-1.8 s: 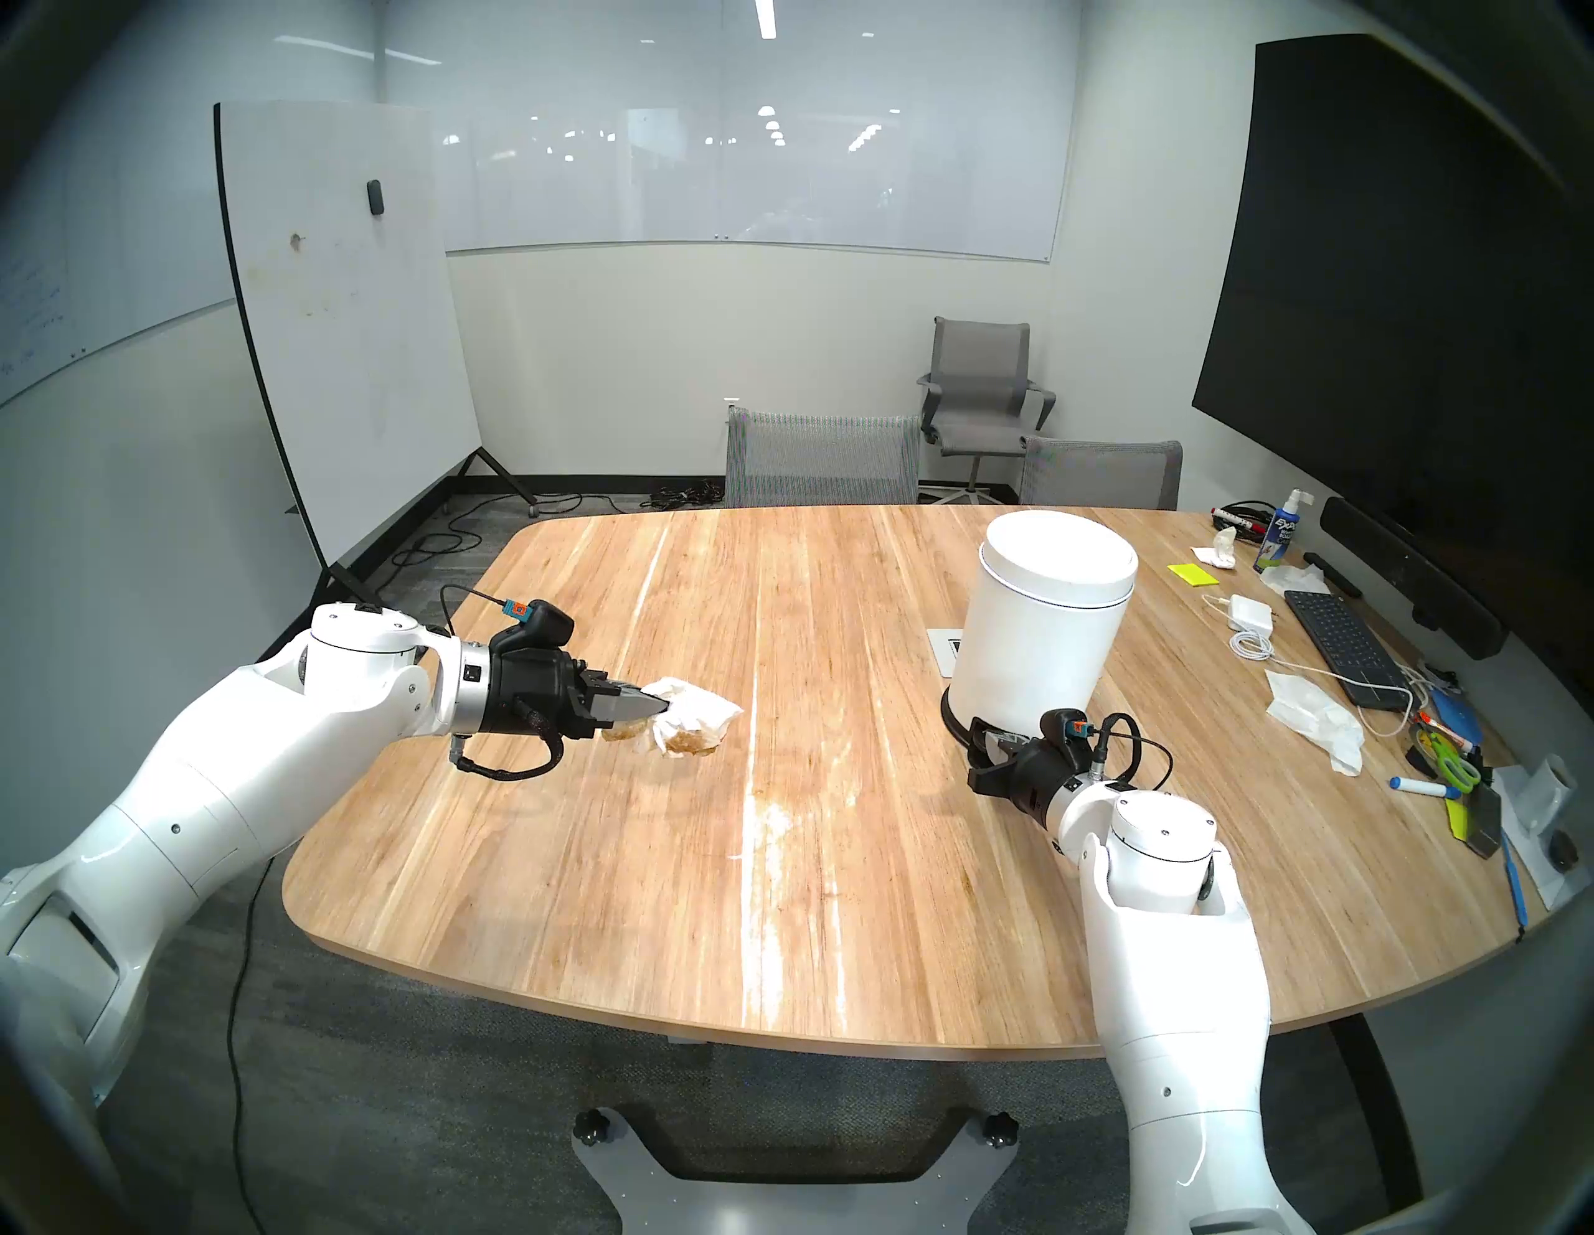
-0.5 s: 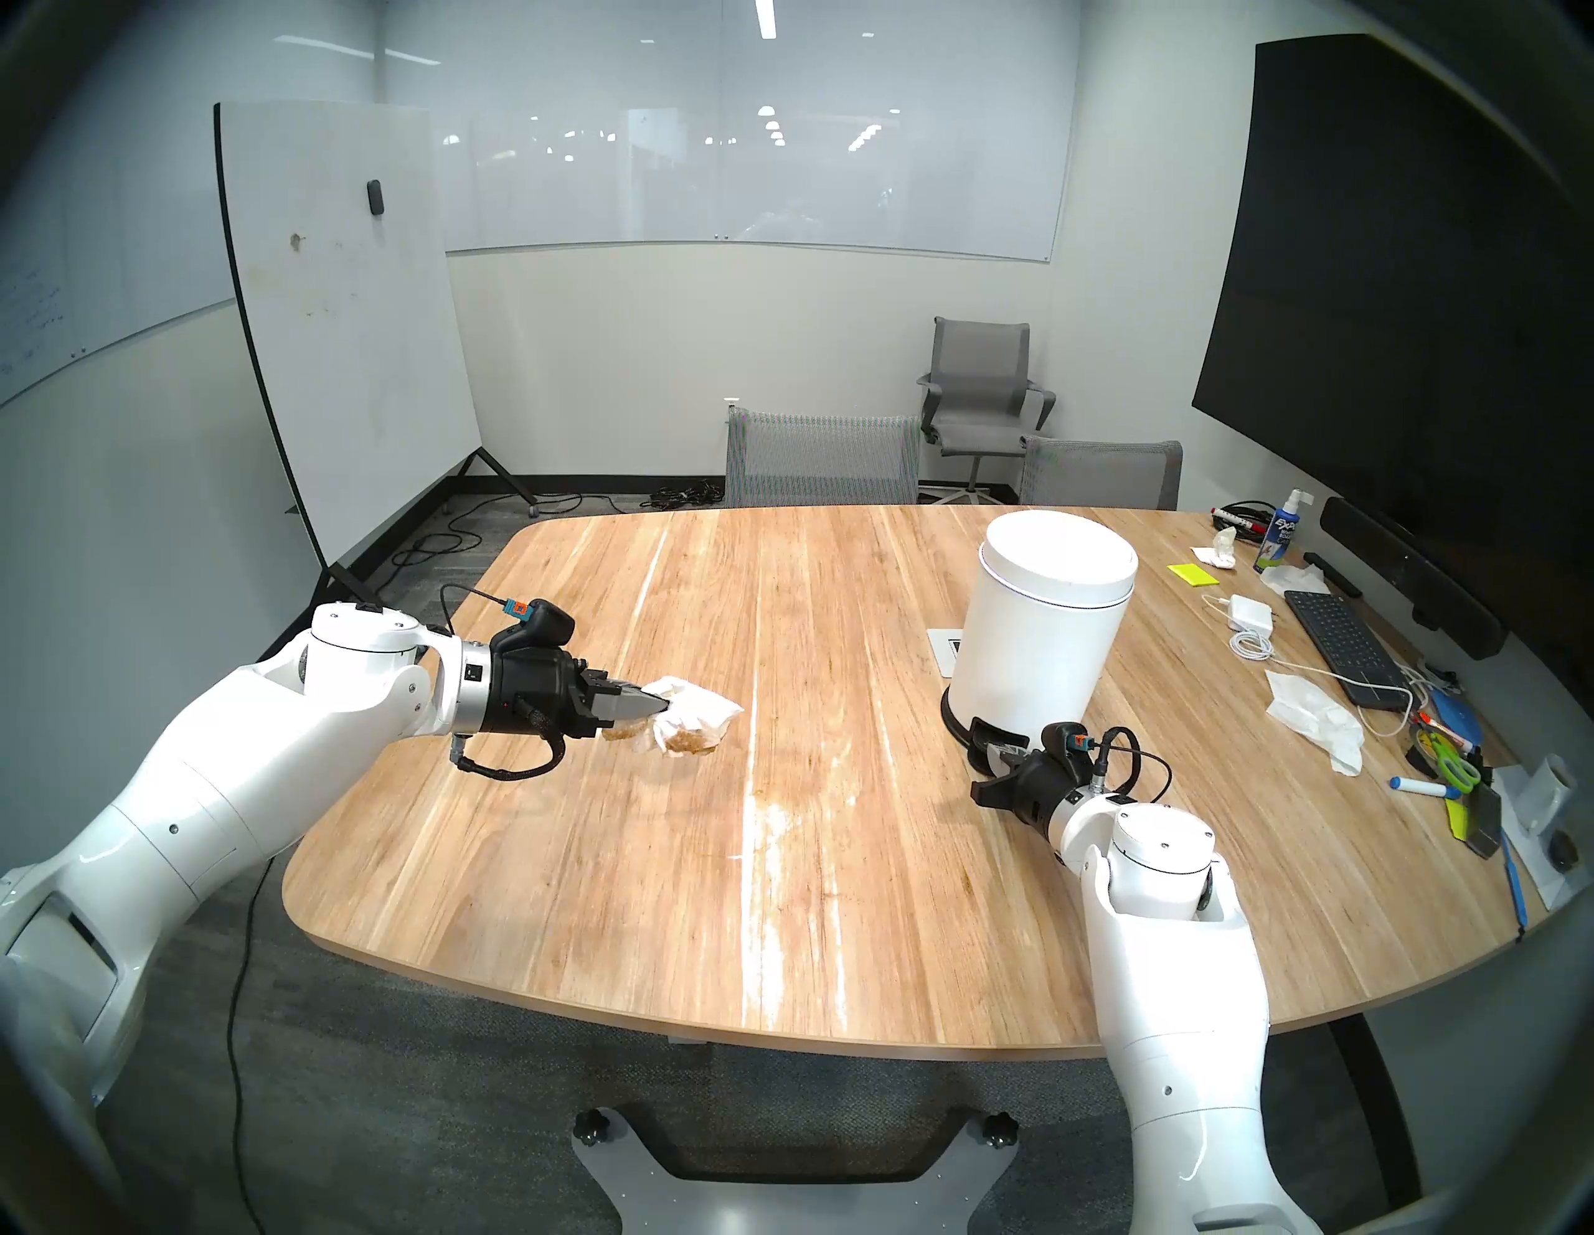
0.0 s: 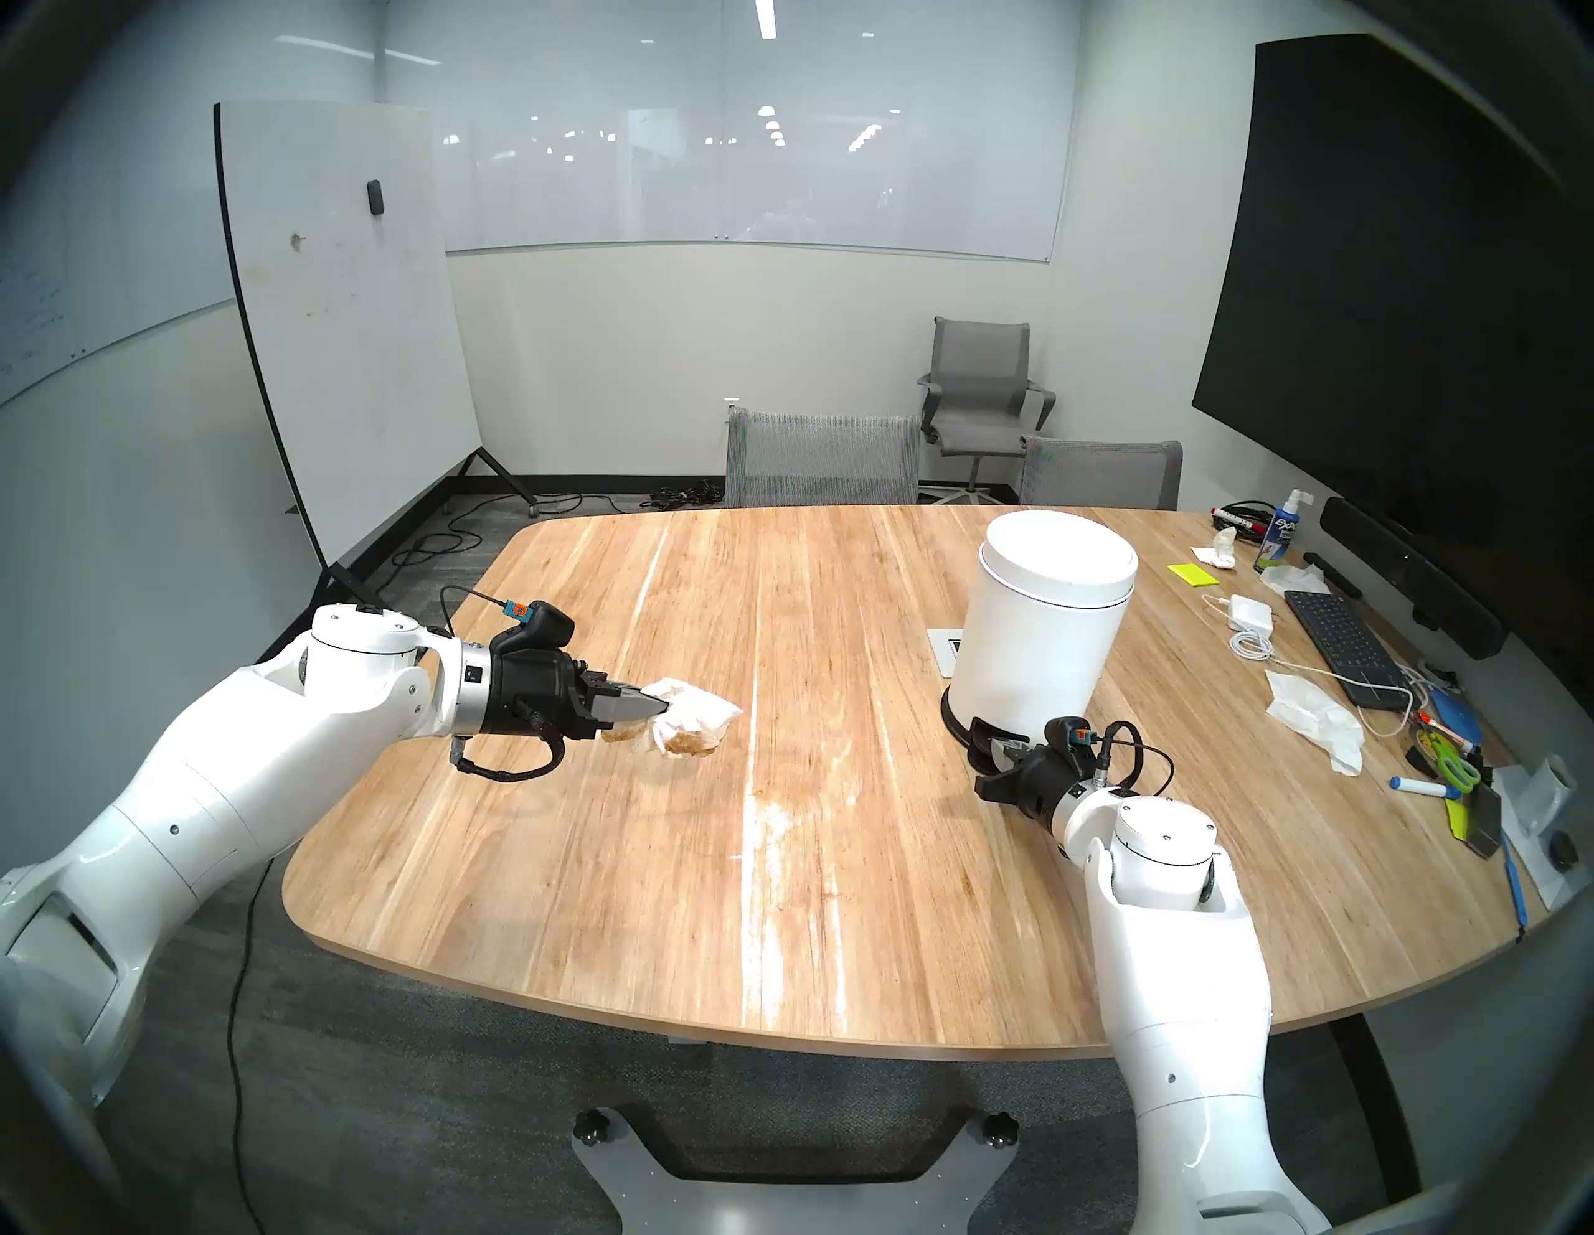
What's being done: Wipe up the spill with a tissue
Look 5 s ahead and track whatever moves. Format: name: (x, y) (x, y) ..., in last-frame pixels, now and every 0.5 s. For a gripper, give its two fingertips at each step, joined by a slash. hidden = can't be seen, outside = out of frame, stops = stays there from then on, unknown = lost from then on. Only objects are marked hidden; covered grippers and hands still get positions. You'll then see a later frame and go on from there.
stained white tissue: (682, 715) (680, 715) (677, 715) (676, 715) (680, 715) (685, 715) (700, 713) (739, 701) (792, 673) (854, 633) (914, 585)
white trash can lid: (1059, 555) (1059, 555) (1059, 555) (1061, 549) (1072, 517) (1084, 485) (1091, 466) stops
robot's left gripper: (665, 701)/(666, 701) (662, 700)/(663, 701) (658, 700)/(659, 701) (658, 700)/(659, 701) (661, 699)/(662, 700) (664, 699)/(666, 700) (680, 700)/(681, 701) (725, 684)/(726, 685) (776, 657)/(778, 658) (840, 614)/(842, 615) (906, 558)/(908, 559)

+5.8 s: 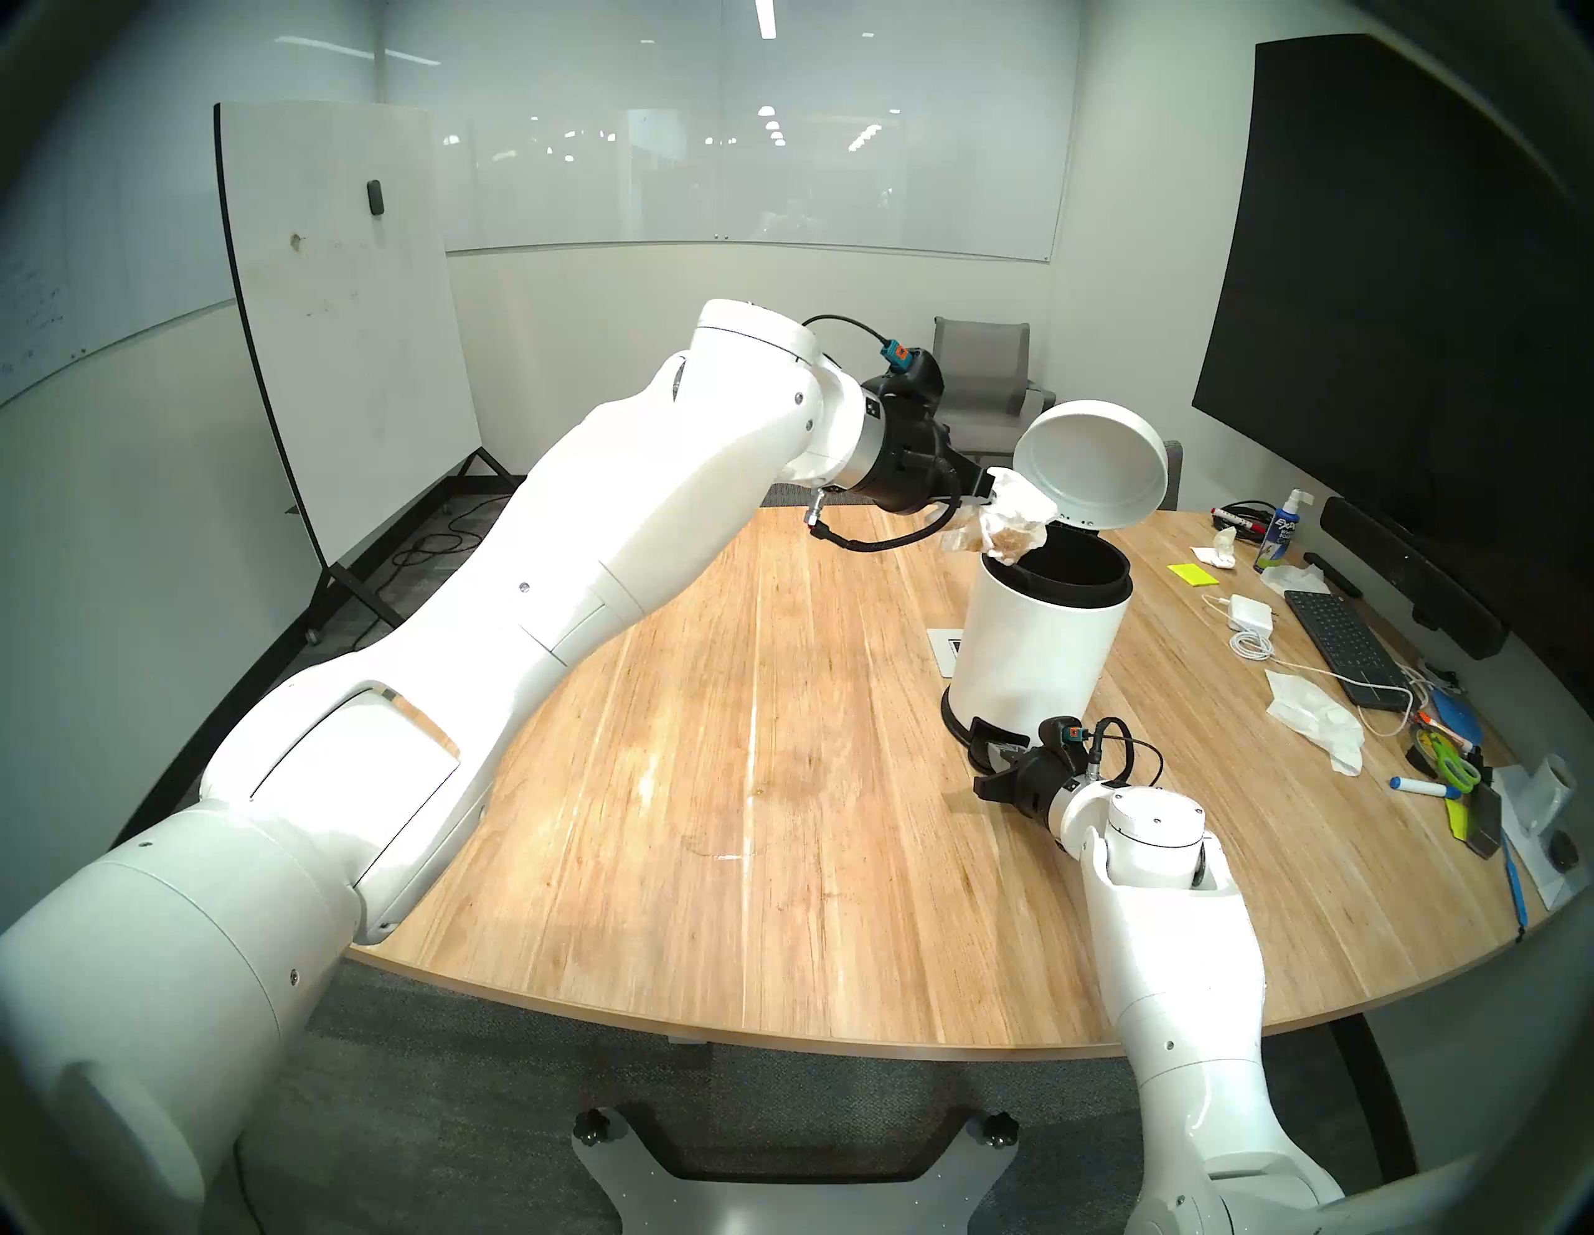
stained white tissue: (1011, 508) (1043, 503) (1058, 499) (1061, 498) (1076, 521) hidden hidden hidden hidden hidden hidden
robot's left gripper: (993, 491)/(996, 492) (1040, 487)/(1043, 487) (1036, 468)/(1039, 469) (1053, 472)/(1055, 472) (1067, 494)/(1070, 495) (1069, 494)/(1086, 497) (1069, 472)/(1122, 480) (1029, 471)/(1053, 475) (954, 500)/(973, 503) (871, 535)/(897, 537) (789, 588)/(818, 592)

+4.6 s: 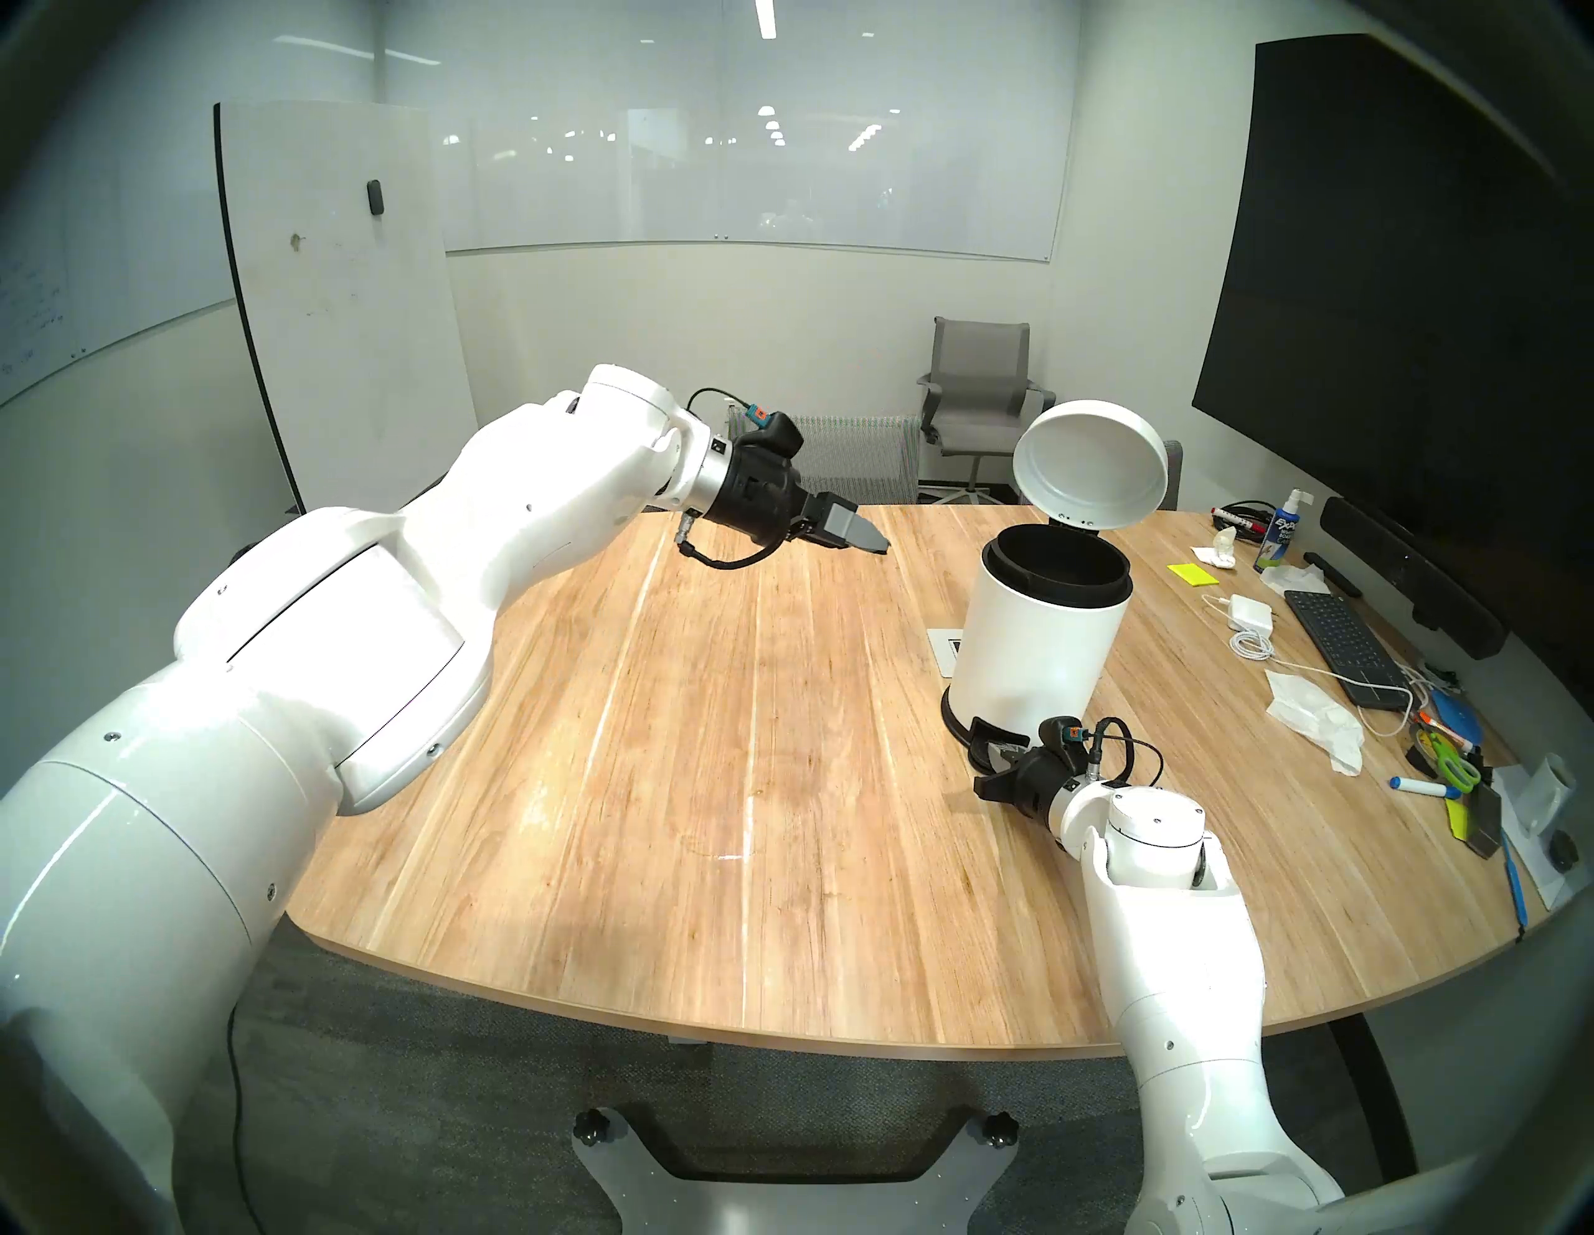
white trash can lid: (1091, 466) (1091, 466) (1091, 466) (1087, 475) (1081, 491) (1077, 500) (1074, 513) (1067, 531) (1060, 551) stops
robot's left gripper: (851, 543)/(882, 545) (777, 603)/(805, 609) (755, 674)/(773, 688) (744, 710)/(753, 735) (723, 727)/(734, 760) (703, 718)/(717, 754) (696, 710)/(714, 747) (700, 704)/(720, 742) (700, 686)/(723, 725) (690, 674)/(721, 713) (678, 682)/(712, 720)
robot's right gripper: (989, 747)/(987, 747) (989, 747)/(987, 747) (991, 748)/(989, 748) (984, 747)/(982, 747) (975, 708)/(973, 709) (1003, 699)/(1001, 700) (1023, 727)/(1020, 728) (1061, 766)/(1058, 767) (1107, 824)/(1105, 825) (1130, 851)/(1127, 851) (1139, 826)/(1136, 826)

